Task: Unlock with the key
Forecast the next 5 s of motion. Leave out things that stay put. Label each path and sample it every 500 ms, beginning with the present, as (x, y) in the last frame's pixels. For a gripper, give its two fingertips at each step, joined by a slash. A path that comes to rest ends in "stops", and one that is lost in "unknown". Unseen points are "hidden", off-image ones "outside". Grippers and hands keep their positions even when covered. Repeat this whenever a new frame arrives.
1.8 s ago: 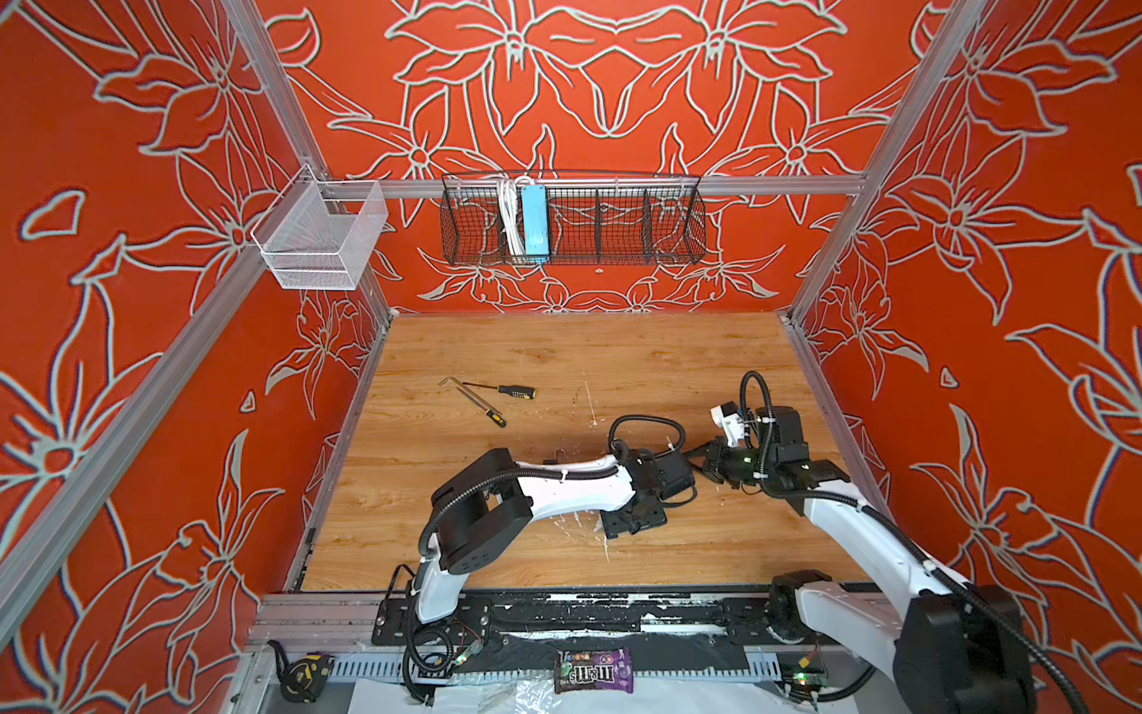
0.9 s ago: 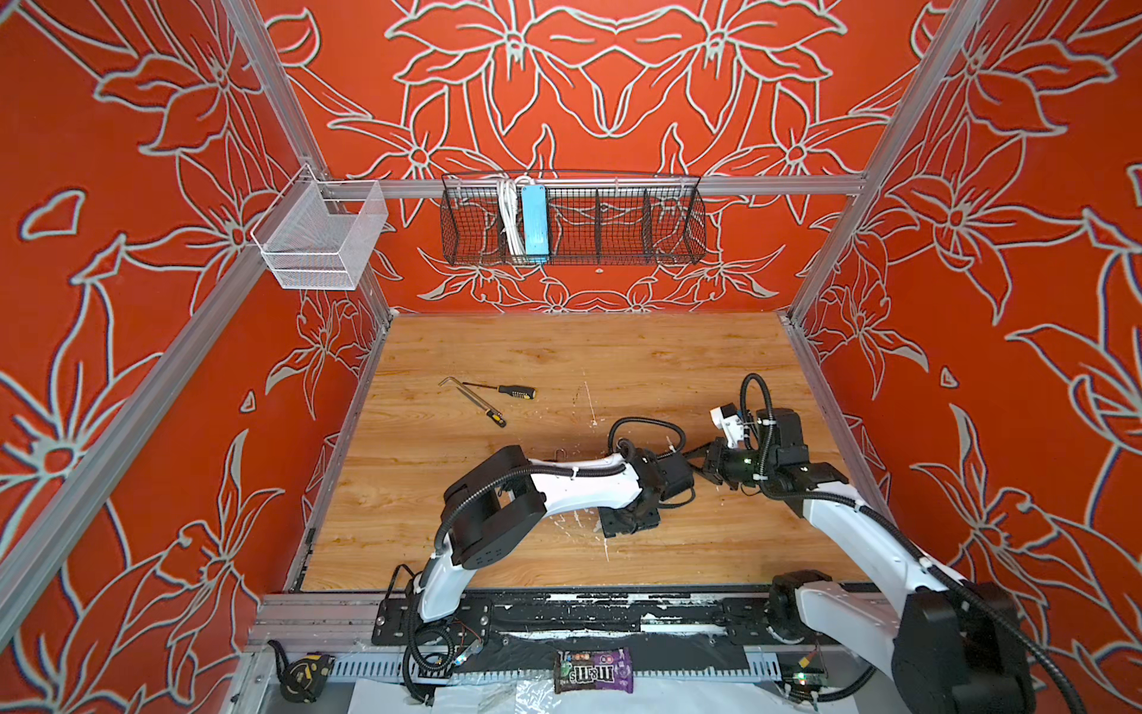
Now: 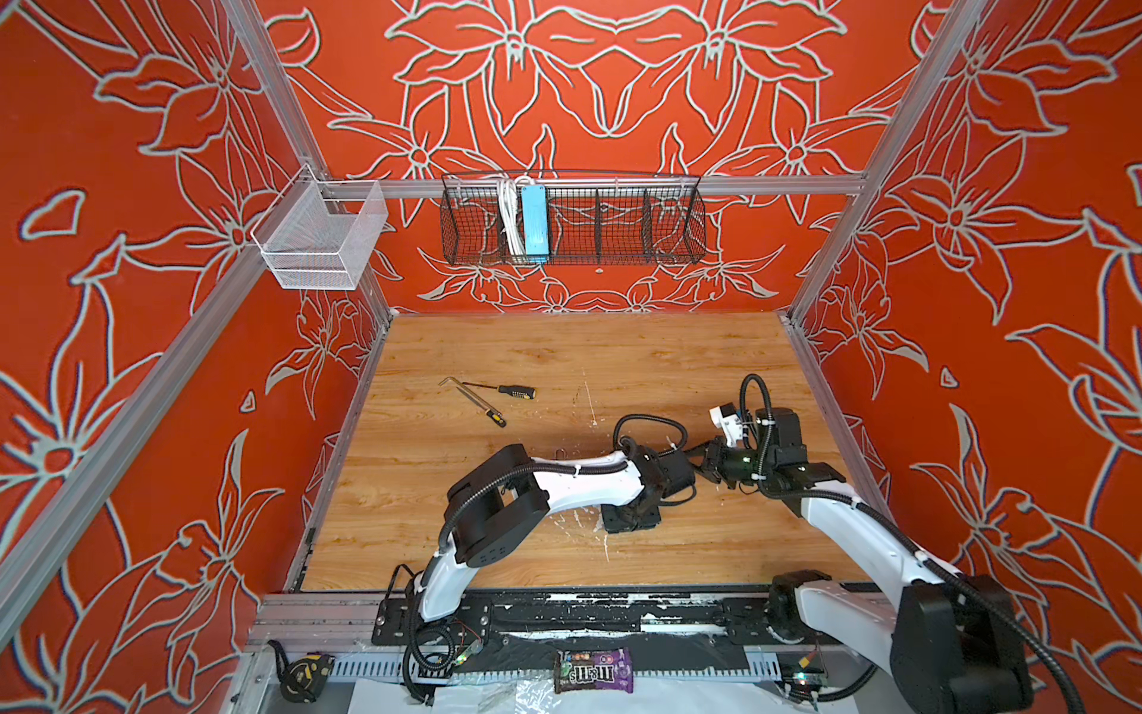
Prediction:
robot's left gripper: (614, 524)/(635, 521) (618, 523)/(632, 522) (599, 507)/(612, 502) (595, 471)/(606, 461) (599, 459)/(607, 447) (599, 458)/(606, 446) (602, 457)/(609, 444) stops
robot's right gripper: (677, 457)/(678, 458) (677, 457)/(677, 458) (673, 469)/(674, 469) (650, 475)/(650, 475) (628, 471)/(628, 471) (619, 468)/(620, 468) (618, 465)/(619, 465) (618, 463)/(619, 463) stops

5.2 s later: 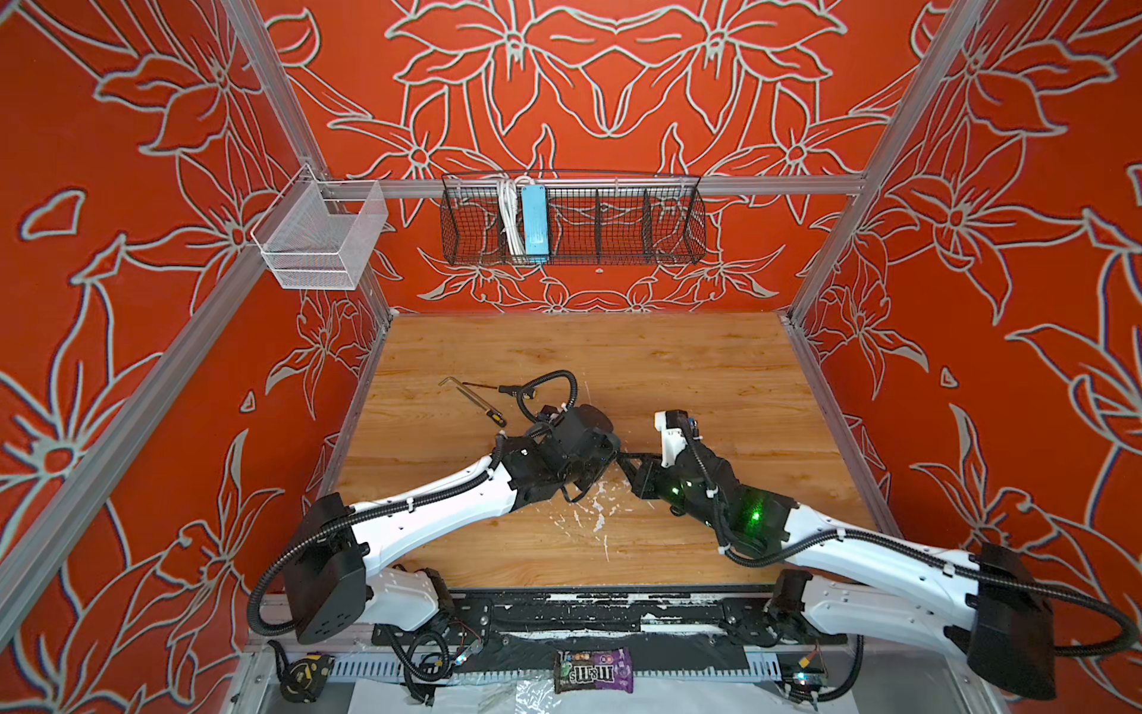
robot's left gripper: (608, 452)/(616, 440) (607, 450)/(615, 439) (607, 449)/(615, 437) (613, 443)/(620, 432) (611, 442)/(619, 430) (609, 440)/(617, 429) (607, 440)/(615, 429) (580, 429)/(592, 423) (575, 438)/(588, 442) stops
robot's right gripper: (619, 456)/(623, 456) (616, 455)/(617, 455) (615, 453)/(615, 453) (620, 448)/(620, 448) (619, 446)/(619, 446) (618, 445)/(618, 445) (621, 448)/(625, 453) (626, 435)/(636, 441) (606, 434)/(621, 433) (592, 425)/(609, 421) (589, 418)/(609, 413)

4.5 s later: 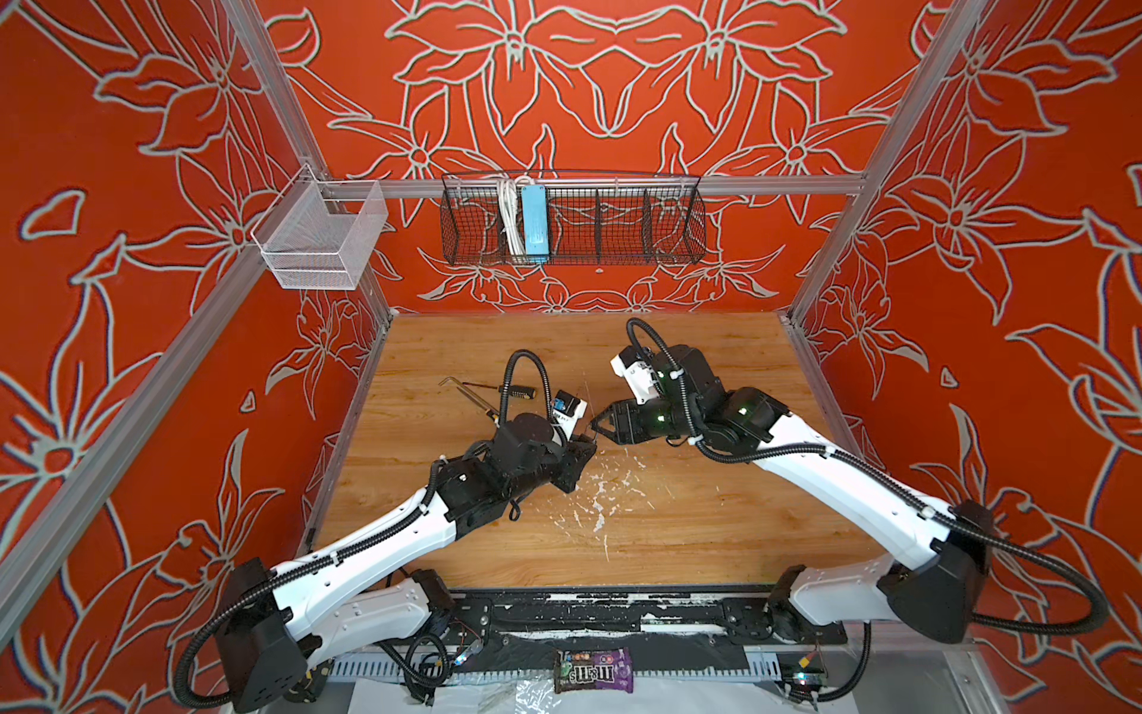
robot's left gripper: (582, 440)/(594, 447) (581, 438)/(593, 446) (581, 439)/(593, 447) (581, 436)/(593, 443) (579, 433)/(592, 436) (587, 430)/(600, 428) (590, 426)/(602, 423) (590, 434)/(602, 433) (583, 435)/(614, 430) (543, 410)/(584, 395) (410, 440)/(452, 420)
robot's right gripper: (592, 425)/(609, 421) (589, 418)/(609, 413) (595, 418)/(615, 411) (608, 432)/(628, 425) (656, 430)/(680, 429) (660, 446)/(682, 448) (659, 437)/(680, 441) (657, 434)/(677, 438) (656, 433)/(676, 437) (681, 412)/(710, 416) (736, 415)/(782, 424)

